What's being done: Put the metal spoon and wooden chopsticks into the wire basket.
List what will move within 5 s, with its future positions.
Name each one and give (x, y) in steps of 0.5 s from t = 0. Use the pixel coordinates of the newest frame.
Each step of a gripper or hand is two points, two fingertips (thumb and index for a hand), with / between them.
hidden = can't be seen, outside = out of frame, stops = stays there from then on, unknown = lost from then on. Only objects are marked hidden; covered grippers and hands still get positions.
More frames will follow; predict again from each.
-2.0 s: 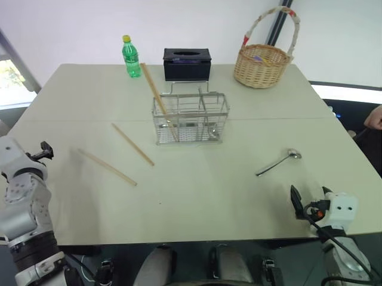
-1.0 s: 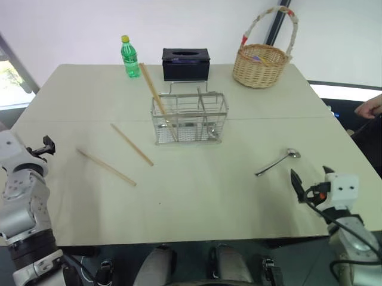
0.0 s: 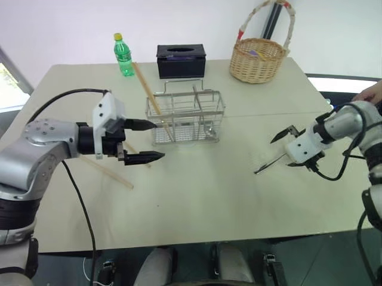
metal spoon: (277, 159) (277, 159) (274, 152) (267, 137) (253, 98) (223, 51) (205, 111) (204, 111) (207, 112) (212, 113) (213, 113)
pale wooden chopstick: (103, 170) (103, 170) (103, 170) (103, 170) (102, 170) (104, 169) (104, 169) (104, 169) (106, 168) (110, 166) (110, 165)
tan wooden chopstick: (128, 146) (128, 146) (128, 146) (128, 146) (127, 146) (129, 145) (129, 145) (129, 145) (131, 144) (136, 142) (136, 142)
left gripper: (158, 126)/(165, 155) (164, 130)/(171, 159) (162, 126)/(171, 154) (157, 112)/(169, 140) (154, 99)/(167, 126) (151, 92)/(165, 117) (143, 86)/(161, 112) (121, 70)/(144, 91) (70, 89)/(98, 94) (51, 148)/(76, 141) (73, 154)/(92, 146)
right gripper: (286, 165)/(270, 143) (287, 161)/(273, 146) (279, 152)/(273, 144) (266, 138)/(264, 133) (249, 101)/(250, 98) (217, 67)/(219, 63) (197, 101)/(213, 89) (234, 67)/(254, 41) (242, 120)/(248, 84) (231, 147)/(235, 112) (227, 160)/(233, 126)
human hand: (352, 101)/(363, 105) (352, 99)/(362, 104) (355, 97)/(364, 102) (364, 93)/(371, 98) outside (352, 97)/(363, 105) (352, 98)/(364, 107) outside outside (363, 110)/(372, 114) (366, 111)/(375, 118)

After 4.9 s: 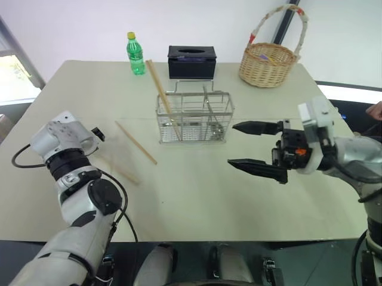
pale wooden chopstick: (110, 166) (110, 164) (87, 129) (116, 39) (156, 54) (167, 87) (162, 101) stops
tan wooden chopstick: (136, 142) (137, 142) (137, 142) (136, 142) (136, 142) (136, 142) (136, 142) (136, 142) (137, 142) (132, 117) (120, 53)
left gripper: (70, 157)/(93, 147) (84, 143)/(87, 141) (61, 106)/(64, 104) (84, 1)/(88, 0) (149, 10)/(153, 8) (160, 46)/(164, 46) (124, 30)/(152, 24) (99, 96)/(125, 89) (101, 128)/(120, 121) (116, 128)/(122, 126) outside
right gripper: (227, 161)/(232, 126) (229, 156)/(236, 124) (229, 153)/(237, 122) (228, 154)/(238, 124) (232, 149)/(247, 122) (235, 138)/(250, 113) (232, 133)/(247, 108) (229, 149)/(240, 120) (225, 159)/(236, 129) (224, 160)/(235, 130) (225, 155)/(236, 126)
human hand: (366, 111)/(375, 119) (366, 108)/(375, 116) (356, 105)/(362, 111) (333, 97)/(338, 111) (319, 97)/(329, 101) (321, 95)/(328, 99) (329, 98)/(333, 104) (320, 88)/(328, 100) (319, 87)/(329, 101) (322, 91)/(332, 105) (325, 96)/(333, 108)

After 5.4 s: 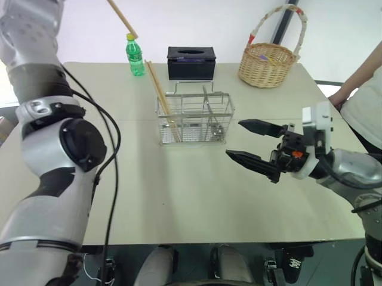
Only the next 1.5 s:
tan wooden chopstick: (110, 2) (133, 34) (154, 68) (170, 95)
right gripper: (226, 151)/(238, 122) (227, 148)/(240, 121) (229, 145)/(243, 119) (230, 144)/(245, 119)

